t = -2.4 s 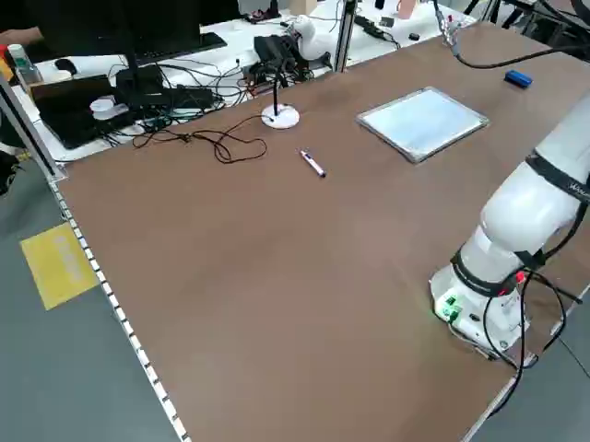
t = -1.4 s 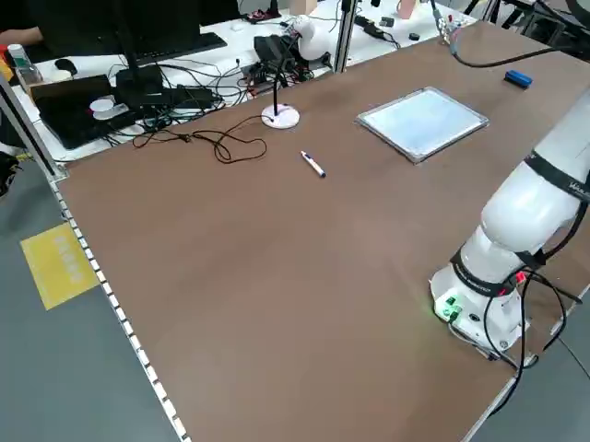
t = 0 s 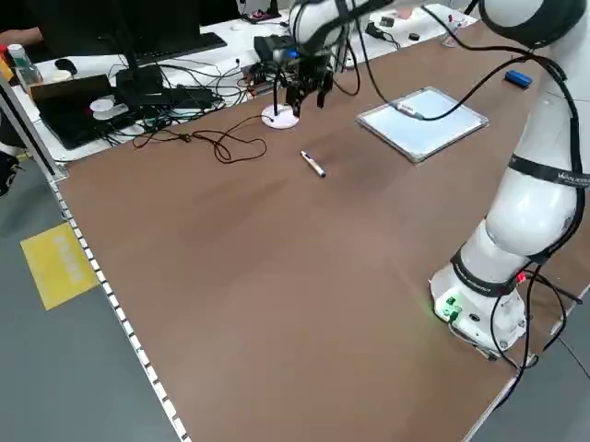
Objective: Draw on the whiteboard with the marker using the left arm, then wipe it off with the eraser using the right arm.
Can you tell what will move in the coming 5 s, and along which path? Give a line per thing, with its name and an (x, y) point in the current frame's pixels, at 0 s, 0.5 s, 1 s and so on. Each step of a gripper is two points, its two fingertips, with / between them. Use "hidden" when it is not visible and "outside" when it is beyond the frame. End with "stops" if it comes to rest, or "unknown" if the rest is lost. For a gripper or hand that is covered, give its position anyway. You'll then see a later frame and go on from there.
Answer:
white marker pen: (313, 164) (313, 164) (313, 164) (313, 164) (313, 164) (315, 162) (318, 160) (350, 132) (384, 109) (414, 95) hidden
left gripper: (297, 116)/(321, 107) (300, 133)/(321, 126) (303, 150)/(322, 144) (306, 168)/(323, 163) (309, 170)/(320, 166) (312, 168)/(320, 165) (316, 164)/(323, 161) (348, 134)/(356, 134) (382, 110)/(389, 111) (412, 97)/(418, 95) (428, 94)/(433, 91)

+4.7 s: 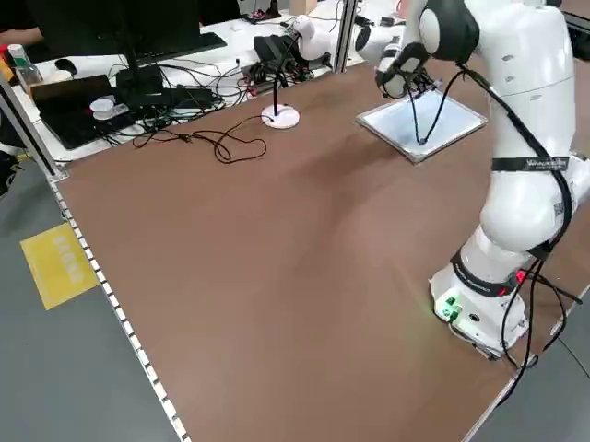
left gripper: (424, 91)/(430, 88) (431, 95)/(436, 93) (437, 99)/(442, 97) (436, 102)/(442, 100) (436, 105)/(441, 102) (434, 107)/(439, 104) (431, 107)/(436, 104) (429, 106)/(434, 103) (427, 105)/(432, 102) (425, 105)/(431, 102) (423, 103)/(428, 100)

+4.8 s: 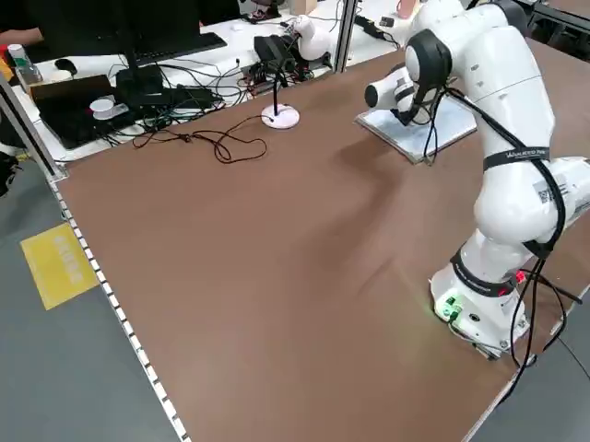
white marker pen: hidden hidden hidden (401, 87) (385, 98) (361, 117) (346, 137) (330, 158) (327, 163) stops
left gripper: (424, 105)/(430, 102) (420, 100)/(426, 97) (413, 95)/(419, 92) (405, 91)/(411, 88) (385, 100)/(392, 99) (361, 118)/(368, 119) (345, 140)/(352, 140) (329, 163)/(336, 161) (326, 168)/(334, 166) (325, 169)/(337, 166) (320, 163)/(340, 159)

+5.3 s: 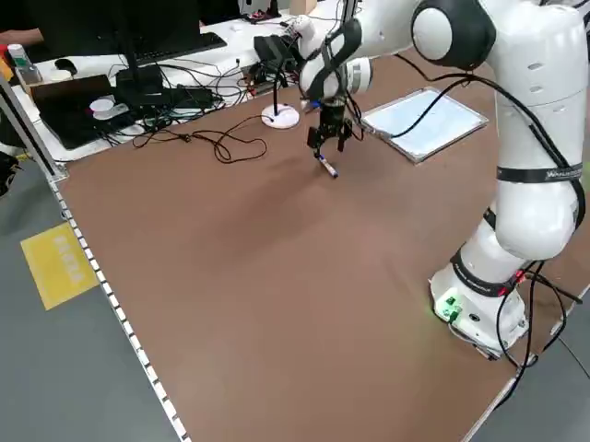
blue eraser: hidden hidden hidden (518, 79) (517, 79) (515, 78) (508, 73) (491, 58) (474, 52) (460, 60) (448, 73)
right gripper: outside outside outside (517, 77)/(524, 71) (516, 78)/(523, 73) (513, 78)/(520, 73) (505, 72)/(512, 68) (487, 56)/(495, 53) (470, 50)/(479, 48) (455, 59)/(465, 57) (443, 71)/(454, 70)

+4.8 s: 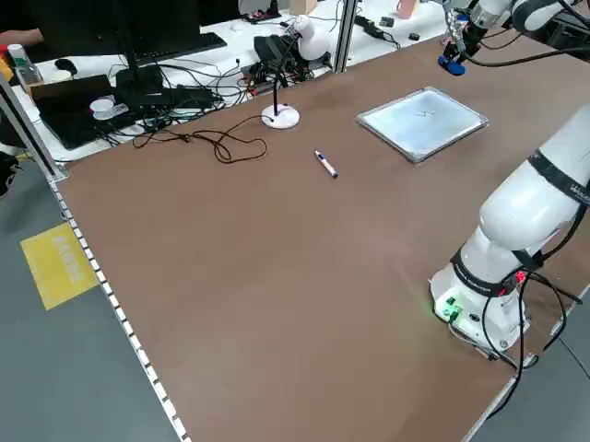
blue eraser: (451, 65) (445, 84) (439, 102) (439, 106) (439, 111) (436, 113) (428, 113) (420, 113) (417, 113) (420, 108) (431, 98)
right gripper: (445, 64)/(456, 63) (439, 81)/(450, 81) (433, 99)/(444, 99) (433, 104)/(444, 102) (433, 109)/(444, 106) (430, 112)/(441, 109) (423, 112)/(433, 109) (415, 112)/(426, 109) (412, 112)/(423, 108) (415, 106)/(426, 103) (426, 96)/(437, 94)

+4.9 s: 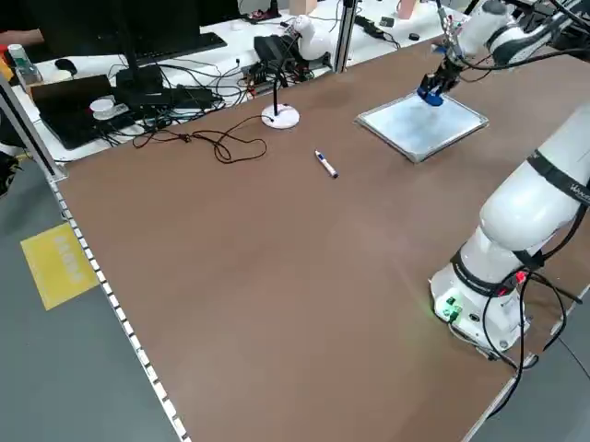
blue eraser: (430, 97) (437, 101) (444, 105) (443, 108) (436, 110) (429, 112) (423, 113) (417, 115) (415, 111) (425, 97) (447, 80)
right gripper: (424, 95)/(435, 93) (431, 99)/(442, 97) (439, 103)/(450, 101) (437, 106)/(449, 103) (431, 109)/(442, 105) (424, 111)/(435, 107) (418, 112)/(429, 109) (412, 113)/(423, 110) (410, 109)/(421, 107) (420, 94)/(431, 92) (443, 77)/(453, 75)

